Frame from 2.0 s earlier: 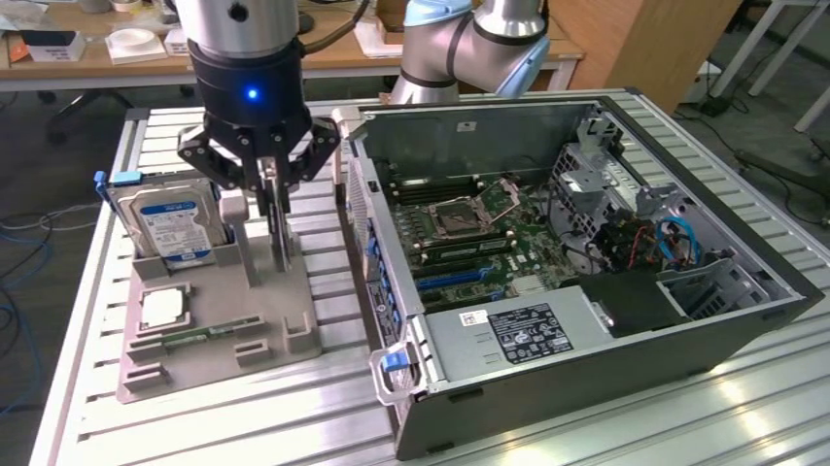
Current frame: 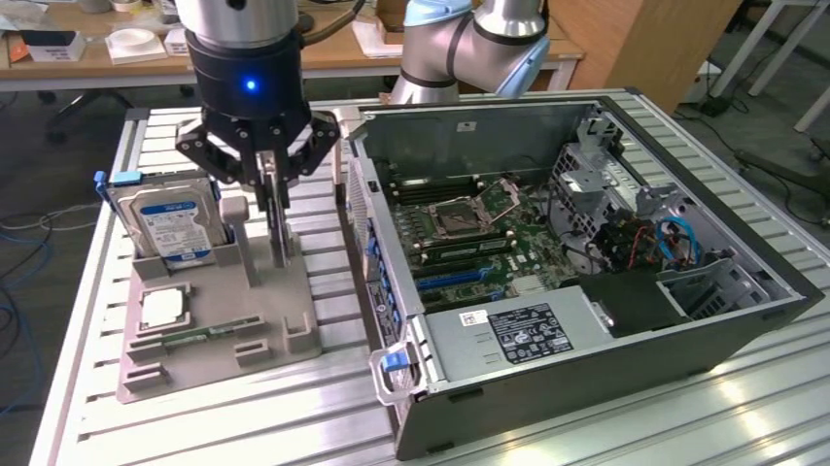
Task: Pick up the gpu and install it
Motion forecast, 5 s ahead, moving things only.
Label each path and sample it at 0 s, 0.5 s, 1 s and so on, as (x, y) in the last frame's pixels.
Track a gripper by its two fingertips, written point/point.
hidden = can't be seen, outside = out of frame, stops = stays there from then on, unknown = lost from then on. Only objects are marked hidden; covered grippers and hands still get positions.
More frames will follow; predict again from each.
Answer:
graphics card with metal bracket: (274, 208) (274, 207) (274, 205) (274, 204) (274, 203) (274, 201) (274, 200) (274, 199) (273, 196) stops

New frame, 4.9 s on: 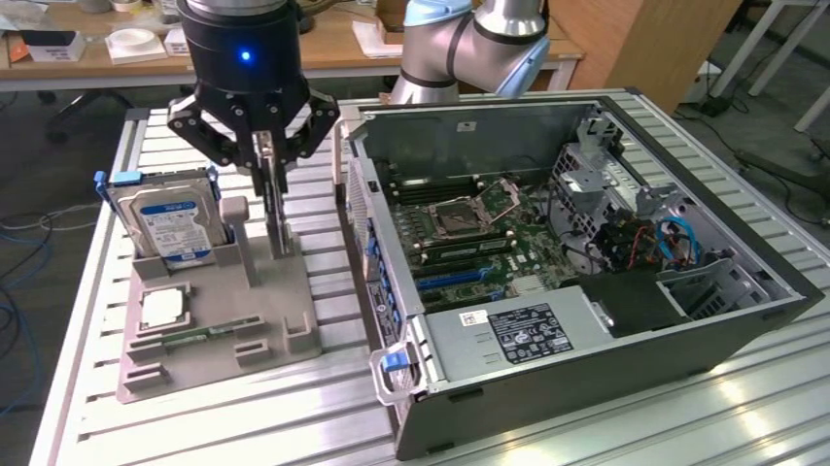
graphics card with metal bracket: (272, 192) (272, 190) (272, 188) (271, 186) (271, 183) (270, 181) (270, 179) (270, 177) stops
gripper: (280, 191)/(263, 193) (280, 188)/(263, 190) (280, 186)/(262, 188) (279, 184)/(262, 186) (279, 183)/(261, 185) (279, 181)/(261, 183) (278, 179)/(261, 181) (278, 177)/(260, 179) stops

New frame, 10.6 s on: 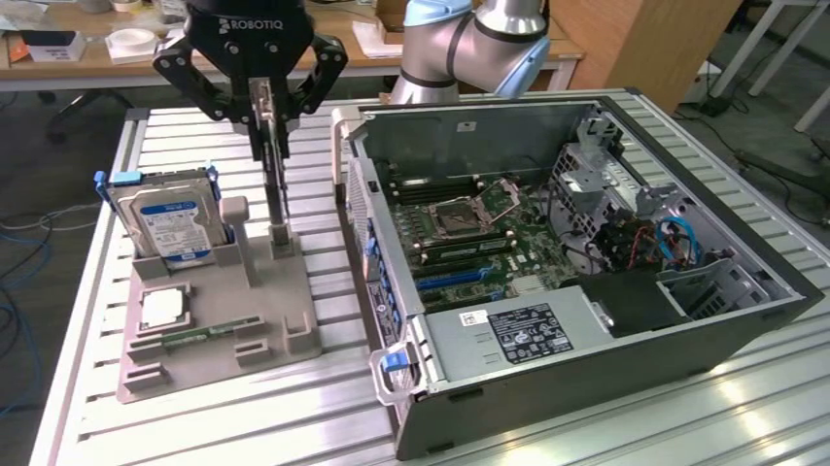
graphics card with metal bracket: (271, 151) (277, 151) (285, 151) (293, 151) (300, 150) (306, 149) (313, 149) (319, 148) (325, 148) (331, 147) (337, 146)
gripper: (281, 157)/(262, 158) (286, 156)/(267, 158) (293, 155)/(274, 157) (300, 155)/(281, 156) (306, 154)/(287, 156) (313, 153)/(295, 155) (319, 153)/(301, 155) (324, 152)/(306, 154) (329, 152)/(311, 154) (334, 151)/(316, 153) (340, 151)/(322, 153)

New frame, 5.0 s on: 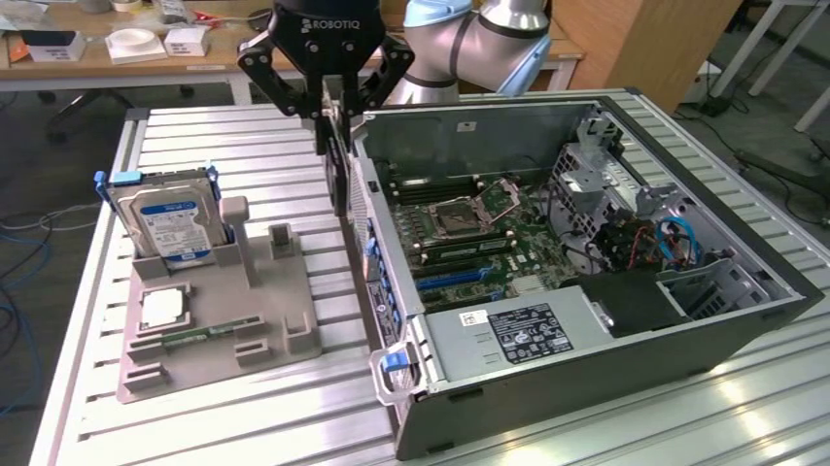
graphics card with metal bracket: (337, 146) (343, 146) (347, 145) (352, 145) (358, 145) (363, 144) (368, 144) (373, 143) (379, 143) (384, 142) (390, 142)
gripper: (340, 151)/(322, 153) (345, 151)/(327, 152) (350, 150)/(332, 152) (354, 150)/(337, 151) (359, 149)/(342, 151) (364, 149)/(347, 150) (369, 148)/(352, 150) (373, 148)/(356, 149) (378, 147)/(361, 149) (382, 147)/(366, 149) (387, 147)/(370, 148)

